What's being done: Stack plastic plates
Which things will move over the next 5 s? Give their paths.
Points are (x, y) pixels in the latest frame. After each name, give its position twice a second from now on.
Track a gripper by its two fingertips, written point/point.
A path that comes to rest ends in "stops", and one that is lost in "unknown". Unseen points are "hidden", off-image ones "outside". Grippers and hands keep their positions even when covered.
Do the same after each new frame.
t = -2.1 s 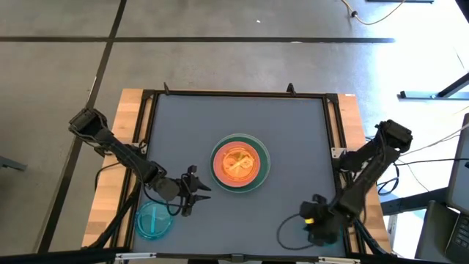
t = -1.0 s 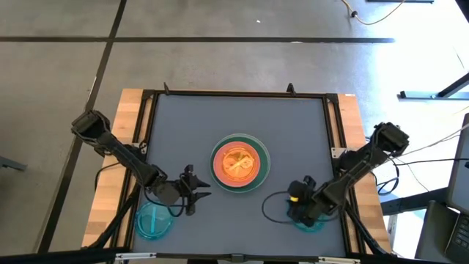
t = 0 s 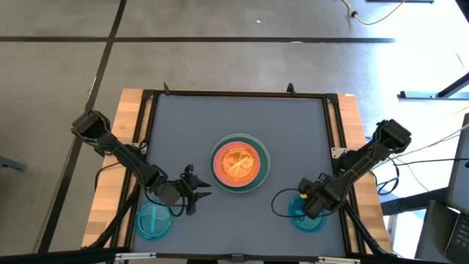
translucent teal plastic plate: (307, 214) (307, 214) (305, 213) (292, 211) (270, 201) (244, 175) (237, 157) (235, 164) stops
robot's left gripper: (211, 187)/(211, 193) (211, 187)/(211, 193) (211, 185)/(211, 192) (211, 185)/(211, 192) (211, 185)/(211, 192) (211, 185)/(211, 192) (211, 186)/(211, 192) (211, 186)/(211, 192) (202, 201)/(200, 207) (181, 196)/(181, 202) (162, 193)/(163, 199)
robot's right gripper: (309, 201)/(314, 193) (308, 199)/(310, 195) (308, 195)/(308, 195) (299, 196)/(299, 195) (280, 190)/(280, 189) (254, 161)/(254, 161) (249, 147)/(249, 147) (248, 153)/(250, 149) (252, 178)/(254, 170) (257, 204)/(258, 196) (256, 203)/(257, 195)

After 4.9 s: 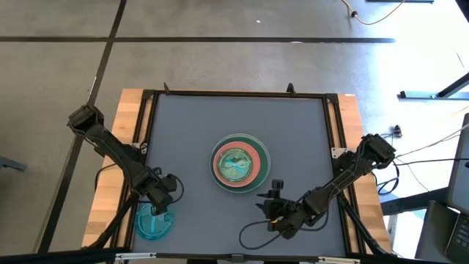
translucent teal plastic plate: (154, 221) (154, 221) (154, 221) (154, 221) (154, 221) (162, 219) (180, 210) (213, 190) (225, 175) (232, 160) (234, 165)
robot's left gripper: (163, 194)/(164, 200) (163, 197)/(163, 202) (162, 198)/(162, 204) (161, 200)/(161, 206) (161, 201)/(161, 205) (162, 202)/(162, 203) (172, 199)/(172, 199) (203, 179)/(203, 179) (220, 153)/(220, 154) (221, 143)/(221, 144) (224, 149)/(225, 150)

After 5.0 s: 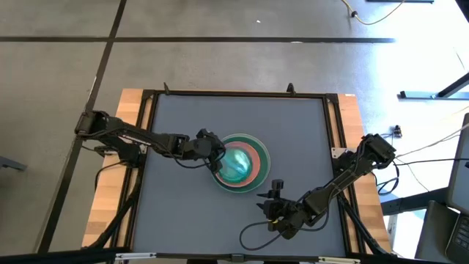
robot's left gripper: (224, 149)/(225, 150) (227, 150)/(229, 154) (221, 146)/(223, 151) (219, 160)/(219, 163) (204, 156)/(204, 156) (195, 151)/(195, 151) (188, 144)/(188, 144) stops
robot's right gripper: (257, 203)/(258, 195) (257, 203)/(258, 195) (256, 204)/(257, 195) (264, 191)/(264, 185) (266, 168)/(266, 167) (279, 155)/(279, 154) (286, 153)/(286, 153) (294, 149)/(294, 149) stops

